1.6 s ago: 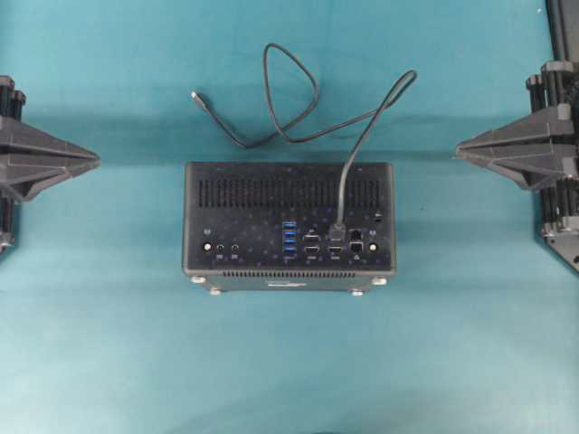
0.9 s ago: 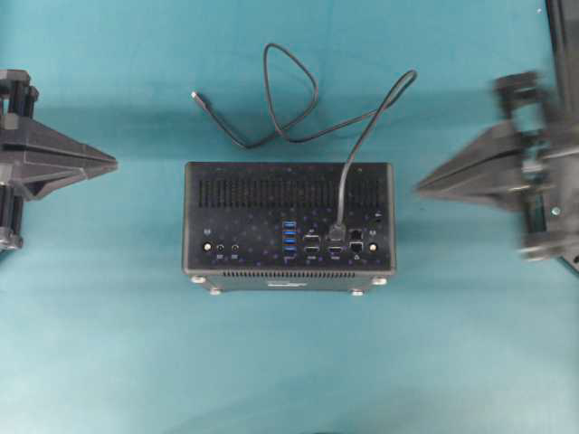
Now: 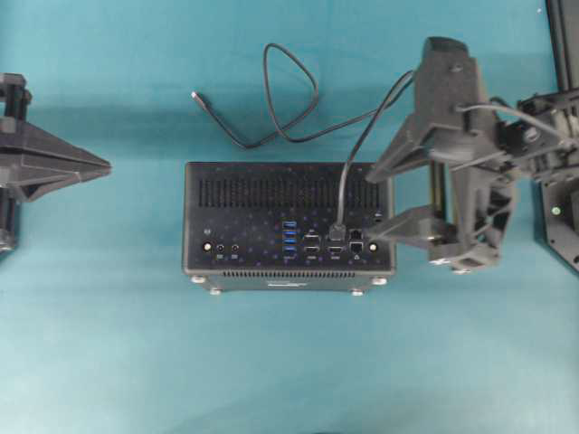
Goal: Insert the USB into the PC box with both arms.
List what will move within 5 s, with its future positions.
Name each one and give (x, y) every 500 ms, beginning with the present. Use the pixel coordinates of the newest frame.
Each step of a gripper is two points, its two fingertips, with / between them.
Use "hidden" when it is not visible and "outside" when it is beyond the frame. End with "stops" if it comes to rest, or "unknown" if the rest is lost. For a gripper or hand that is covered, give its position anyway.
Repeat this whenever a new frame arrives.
black USB cable: (313, 129) (313, 129) (313, 129) (313, 129) (312, 128) (308, 121) (303, 118) (297, 119) stops
robot's left gripper: (79, 162)/(79, 166) (50, 160)/(50, 164) (40, 161)/(40, 165) stops
robot's right gripper: (368, 250)/(369, 185) (335, 258)/(344, 199) (321, 258)/(329, 207) (331, 252)/(339, 208) (330, 243)/(332, 231) (328, 236)/(329, 227) (308, 218)/(309, 209) (289, 222)/(290, 214) stops

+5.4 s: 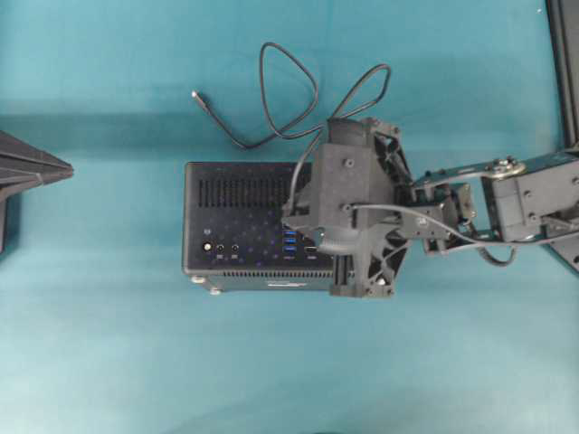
robot's right gripper: (288, 229)/(288, 221) (285, 234)/(285, 225) (289, 234)/(289, 225) (291, 237)/(291, 229) (287, 238)/(288, 230) (287, 235)/(288, 226) (287, 237)/(288, 228) (287, 253)/(292, 202) (287, 247)/(292, 199) (287, 229)/(288, 221) (287, 235)/(288, 229)

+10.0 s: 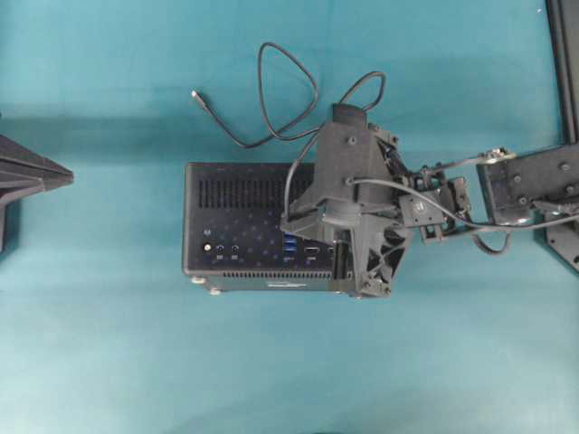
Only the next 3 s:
robot's right gripper: (291, 242)/(291, 236) (292, 231)/(292, 225) (289, 244)/(290, 238) (290, 241)/(291, 230) (295, 257)/(299, 212) (332, 243)/(335, 196) (363, 236)/(364, 190)

